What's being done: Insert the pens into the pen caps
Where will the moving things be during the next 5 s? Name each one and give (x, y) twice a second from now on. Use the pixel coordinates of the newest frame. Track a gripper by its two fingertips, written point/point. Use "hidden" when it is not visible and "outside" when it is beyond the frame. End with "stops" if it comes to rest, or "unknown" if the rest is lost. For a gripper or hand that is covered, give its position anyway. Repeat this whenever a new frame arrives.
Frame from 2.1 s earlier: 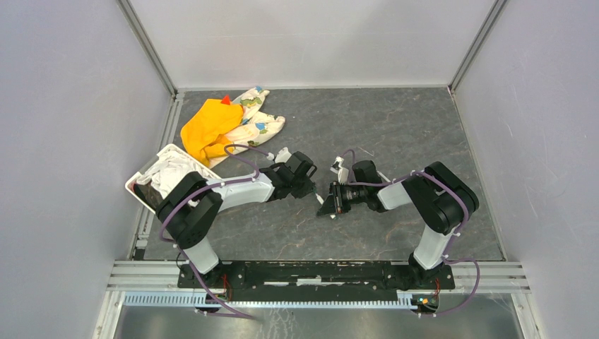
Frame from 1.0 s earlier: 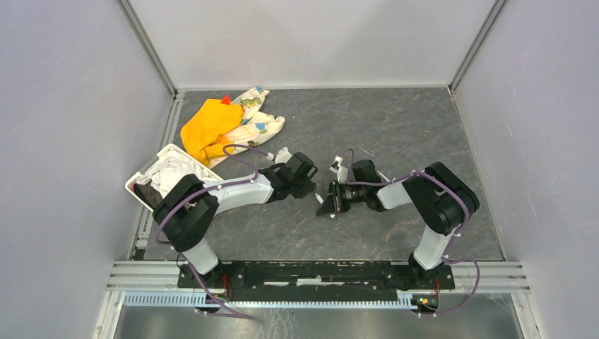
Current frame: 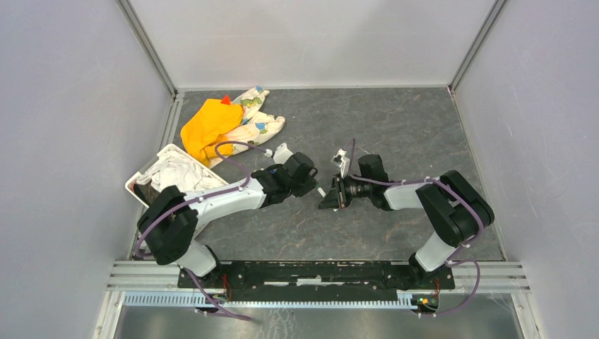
white pen with green cap: (325, 197) (331, 190) (333, 187) (346, 174) (355, 168) (357, 169) (356, 169) (356, 171) (357, 173) (356, 177) (351, 174)
robot's left gripper: (315, 184)/(316, 183) (321, 182)/(325, 180) (315, 177)/(328, 172) (318, 162)/(332, 171) (339, 152)/(354, 166) (346, 147)/(357, 153) (351, 147)/(355, 150) (354, 151)/(355, 152) (358, 155)/(359, 156) (357, 161)/(358, 162) (350, 157)/(351, 157)
robot's right gripper: (319, 206)/(320, 205) (321, 199)/(321, 198) (323, 195)/(323, 194) (337, 180)/(337, 178) (344, 176)/(344, 174) (344, 176)/(344, 173) (344, 176)/(344, 173) (344, 177)/(344, 175) (344, 180)/(344, 178) (344, 184)/(344, 182) (339, 181)/(339, 179)

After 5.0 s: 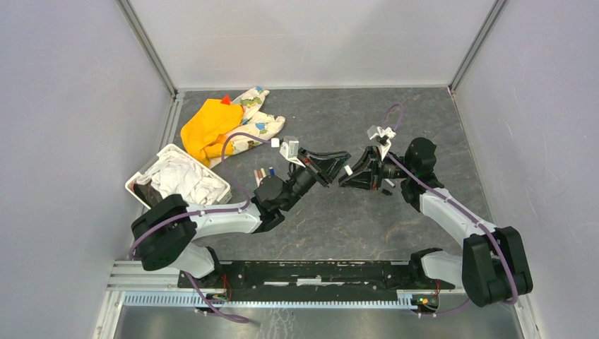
robot's left gripper: (350, 157)/(351, 158) (359, 165)/(360, 166) (351, 166)/(352, 166) (351, 162)/(354, 164) (332, 174)/(347, 188) (318, 149)/(334, 163) (343, 145)/(349, 163) (352, 150)/(354, 155) (351, 154)/(351, 155) (352, 161)/(351, 162) (349, 164)/(349, 164)

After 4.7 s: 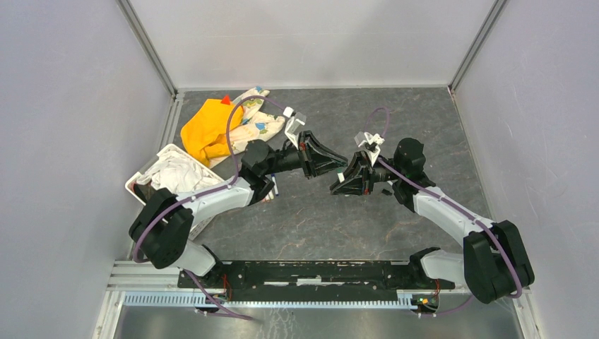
white pen with green cap: (342, 179) (343, 179) (346, 181) (346, 184) (347, 184) (349, 183) (350, 186) (350, 181) (349, 169) (342, 168) (321, 171)
robot's left gripper: (348, 163)/(348, 164) (348, 163)/(348, 164) (355, 168)/(355, 169) (349, 175)/(350, 176) (348, 175)/(348, 175) (352, 169)/(352, 169) (354, 174)/(354, 175) (349, 172)/(350, 173) (328, 152)/(337, 160) (306, 160)/(319, 169) (277, 163)/(292, 169)
robot's right gripper: (331, 189)/(330, 187) (332, 189)/(332, 187) (336, 192)/(335, 190) (337, 195)/(336, 193) (337, 197)/(337, 194) (338, 192)/(337, 189) (340, 195)/(340, 193) (338, 191)/(338, 189) (337, 171)/(337, 169) (331, 169)/(331, 167) (313, 183)/(315, 182)

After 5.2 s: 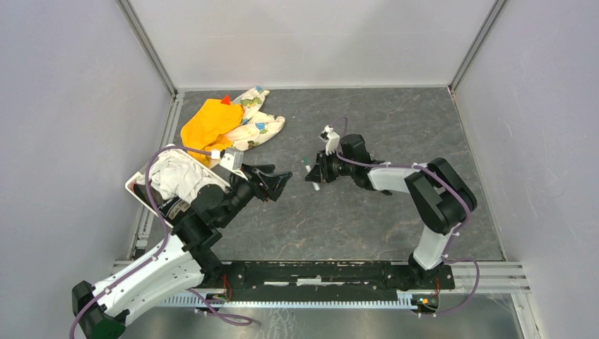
grey-white pen with black tip: hidden hidden hidden hidden hidden hidden (387, 179) (387, 179) (386, 179) (386, 179) (381, 168)
robot's left gripper: (275, 165)/(290, 171) (273, 168)/(288, 174) (274, 169)/(293, 176) (288, 175)/(307, 181) (292, 173)/(310, 179) (294, 173)/(311, 179) (294, 173)/(311, 179) (294, 173)/(311, 179) (293, 174)/(310, 180) (293, 174)/(310, 180) (302, 174)/(315, 180)
robot's right gripper: (306, 178)/(308, 177) (291, 181)/(294, 180) (323, 163)/(329, 145) (372, 182)/(377, 164) (380, 191)/(381, 174) (386, 197)/(387, 184) (386, 198)/(387, 188) (387, 185)/(391, 174) (386, 181)/(391, 172) (390, 181)/(391, 180) (389, 176)/(389, 176)

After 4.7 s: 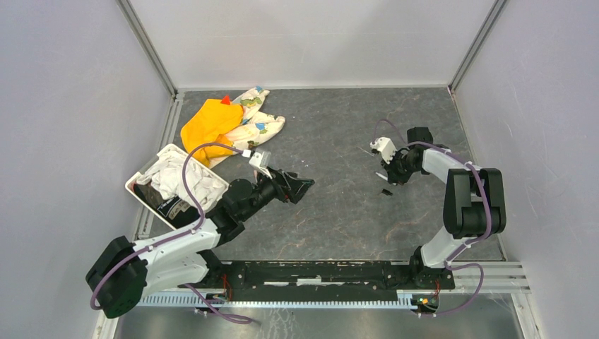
grey-white pen with black tip: (386, 179) (377, 158) (362, 167) (361, 170) (360, 174) (361, 174) (361, 174) (365, 168) (392, 161) (422, 156) (423, 155)
robot's left gripper: (298, 174)/(313, 180) (303, 170)/(316, 177) (321, 158)/(331, 165) (349, 158)/(357, 163) (358, 159)/(358, 159) (360, 158)/(360, 158) (361, 158)/(361, 158) (356, 158)/(361, 161) (358, 170)/(367, 188) (382, 184)/(381, 203) (385, 185)/(385, 198)
robot's right gripper: (390, 180)/(390, 180) (381, 157)/(381, 157) (363, 166)/(363, 166) (360, 170)/(360, 170) (357, 172)/(357, 172) (352, 182)/(351, 175) (352, 180)/(351, 178) (353, 178)/(353, 177) (400, 151)/(401, 150) (418, 159)/(419, 158) (417, 160)/(418, 160)

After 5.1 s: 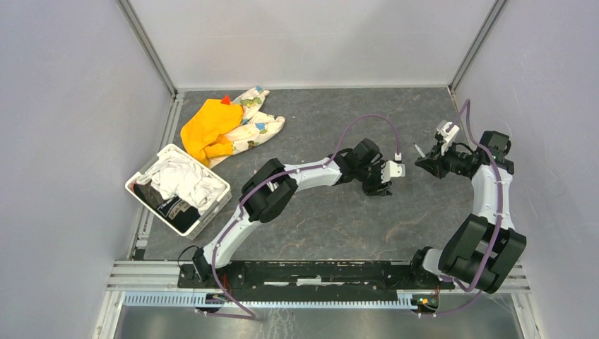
grey-white pen with black tip: (423, 155) (423, 156) (420, 159) (392, 175) (370, 195) (360, 201) stops
black pen cap: (387, 192) (387, 193) (381, 196) (344, 208) (337, 207) stops
robot's left gripper: (385, 185)/(385, 195) (385, 188)/(385, 196) (380, 198)/(380, 198) (339, 207)/(339, 207) (332, 206)/(332, 206) stops
robot's right gripper: (417, 161)/(418, 160) (418, 160)/(418, 159) (416, 163)/(417, 162) (382, 181)/(382, 180) (363, 195)/(363, 193) (357, 196)/(356, 194) stops

